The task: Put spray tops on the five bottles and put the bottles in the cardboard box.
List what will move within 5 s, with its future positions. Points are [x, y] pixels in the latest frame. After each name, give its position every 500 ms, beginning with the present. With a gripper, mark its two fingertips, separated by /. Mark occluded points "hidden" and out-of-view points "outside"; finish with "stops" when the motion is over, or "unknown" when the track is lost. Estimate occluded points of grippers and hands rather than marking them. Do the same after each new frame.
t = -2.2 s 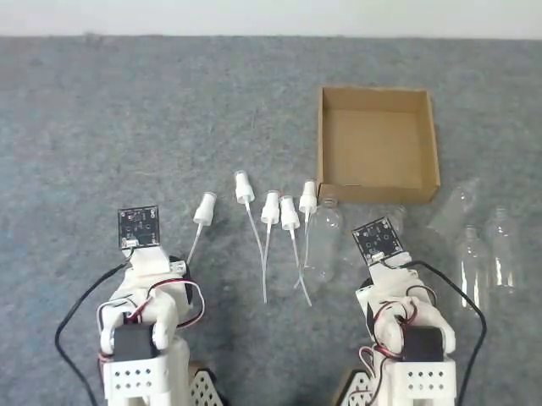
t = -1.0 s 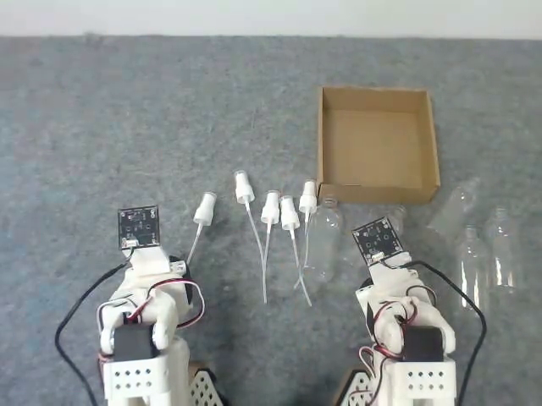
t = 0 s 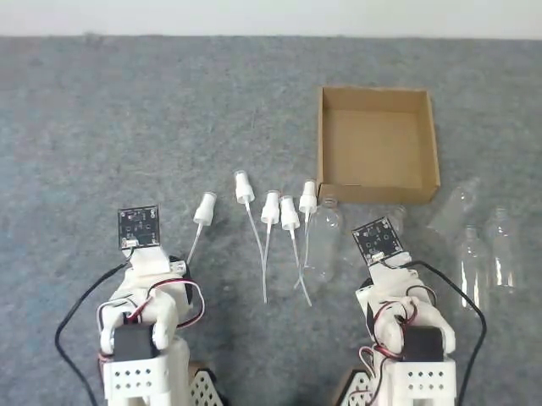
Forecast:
left gripper: [151, 259]/[159, 258] [158, 258]/[166, 258] [158, 258]/[166, 258] [158, 258]/[166, 258] [158, 258]/[166, 258] [158, 258]/[166, 258] [155, 260]/[164, 262] [144, 247]/[154, 251] [140, 219]/[154, 225] [160, 212]/[181, 219] [181, 206]/[207, 214]
right gripper: [374, 272]/[383, 269] [374, 269]/[383, 266] [373, 261]/[384, 258] [440, 228]/[453, 226] [481, 214]/[500, 212] [484, 230]/[514, 228] [492, 243]/[527, 240] [503, 250]/[537, 247] stops

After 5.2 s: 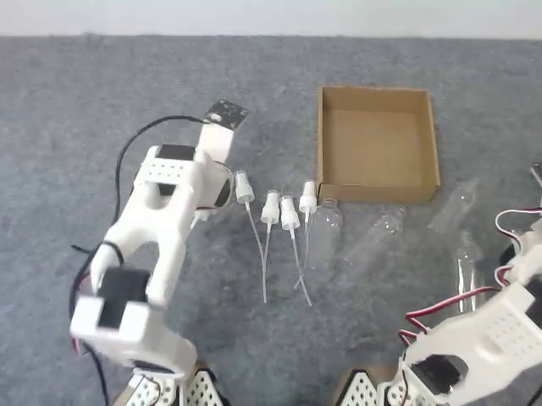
white spray top: [198, 230] hidden hidden hidden hidden [174, 169] [156, 132] [155, 110] [159, 108] [163, 111] [194, 133]
left gripper: [190, 203]/[218, 211] [191, 205]/[214, 212] [193, 207]/[210, 213] [189, 193]/[206, 198] [181, 168]/[202, 174] [173, 144]/[197, 149] [132, 98]/[166, 94] [122, 76]/[154, 68] [126, 77]/[157, 67] [131, 81]/[162, 70] [166, 102]/[193, 94]
right gripper: [505, 252]/[537, 249] [503, 244]/[535, 241] [502, 237]/[533, 233] [478, 218]/[510, 212] [438, 191]/[472, 183] [399, 164]/[434, 153] [282, 208]/[315, 186] [229, 223]/[262, 198] [218, 221]/[252, 195] [214, 218]/[249, 191] [215, 217]/[249, 190]

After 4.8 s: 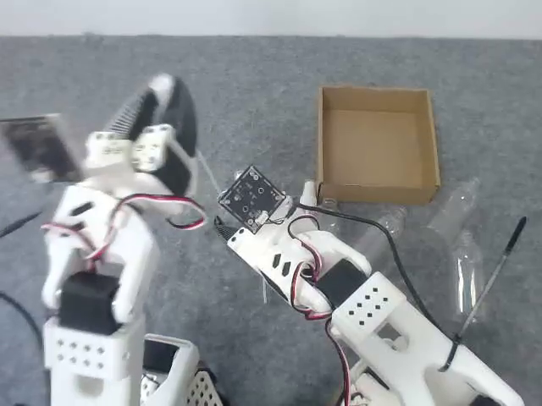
white spray top: [180, 118] [216, 154] [225, 171] [231, 184] [236, 195] [252, 184] [288, 108] [304, 97] [321, 86] [308, 89] [252, 113]
clear plastic bottle: hidden [254, 237] [253, 228] [253, 226] [253, 228] [262, 217] [292, 151] [317, 137] [341, 123] [370, 131] [404, 172]
left gripper: [148, 87]/[177, 77] [192, 124]/[218, 118] [201, 138]/[226, 136] [195, 135]/[229, 137] [178, 131]/[210, 133] [180, 139]/[214, 143] [219, 181]/[252, 191] [221, 182]/[259, 195] [223, 183]/[266, 198] [224, 183]/[266, 198] [225, 182]/[255, 192]
right gripper: [214, 218]/[249, 191] [215, 216]/[250, 189] [217, 209]/[246, 181] [217, 208]/[246, 180] [218, 208]/[248, 183] [232, 193]/[270, 176] [263, 118]/[305, 108] [285, 106]/[321, 97] [306, 94]/[337, 85] [340, 96]/[370, 87] [391, 118]/[428, 110]

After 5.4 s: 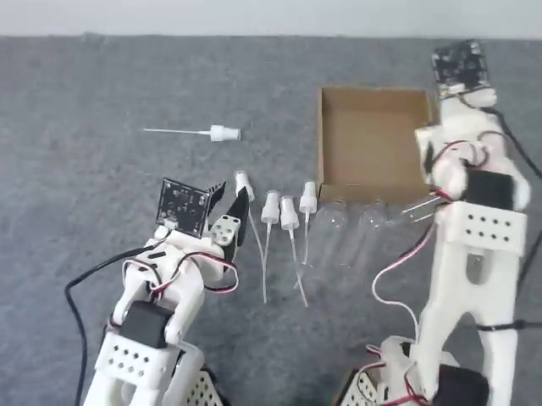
white spray top: [207, 133] [207, 133] [207, 133] [207, 133] [207, 133] [207, 144] [210, 166] [212, 172] [209, 173] [196, 179] [183, 184]
left gripper: [226, 181]/[246, 187] [226, 181]/[246, 187] [220, 175]/[240, 181] [195, 148]/[215, 152] [192, 124]/[212, 128] [191, 125]/[212, 129] [185, 149]/[205, 154] [178, 158]/[197, 166] [200, 140]/[219, 150] [191, 152]/[210, 163] [182, 164]/[201, 175]
right gripper: [432, 135]/[474, 129] [473, 198]/[513, 201] [469, 244]/[507, 251] [476, 261]/[513, 268] [485, 271]/[523, 278] stops

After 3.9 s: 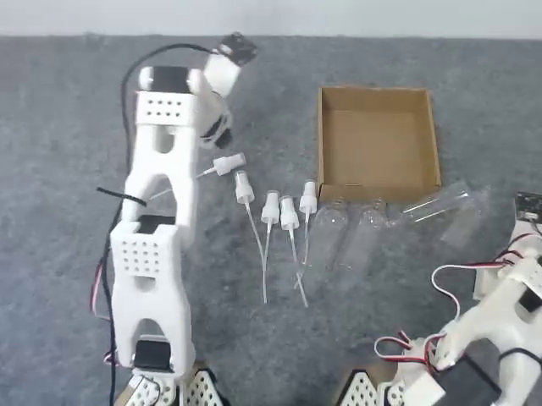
white spray top: [212, 172] [199, 177] [186, 183] [177, 193] [187, 222] [197, 250] [195, 250] hidden hidden hidden hidden
left gripper: [202, 137]/[221, 148] [192, 149]/[212, 160] [183, 162]/[203, 172] [178, 176]/[197, 186] [185, 199]/[205, 209] [192, 222]/[213, 231] [193, 227]/[215, 235] [189, 221]/[206, 227] [187, 223]/[203, 228] [171, 193]/[191, 196] [151, 154]/[176, 154]
right gripper: [487, 274]/[524, 281] [487, 274]/[524, 281] [487, 274]/[524, 281] [486, 274]/[524, 280] [482, 276]/[520, 277] [478, 277]/[516, 275] [483, 273]/[520, 270] [478, 264]/[512, 259] [468, 261]/[502, 256] [405, 248]/[438, 238] [329, 232]/[361, 215]

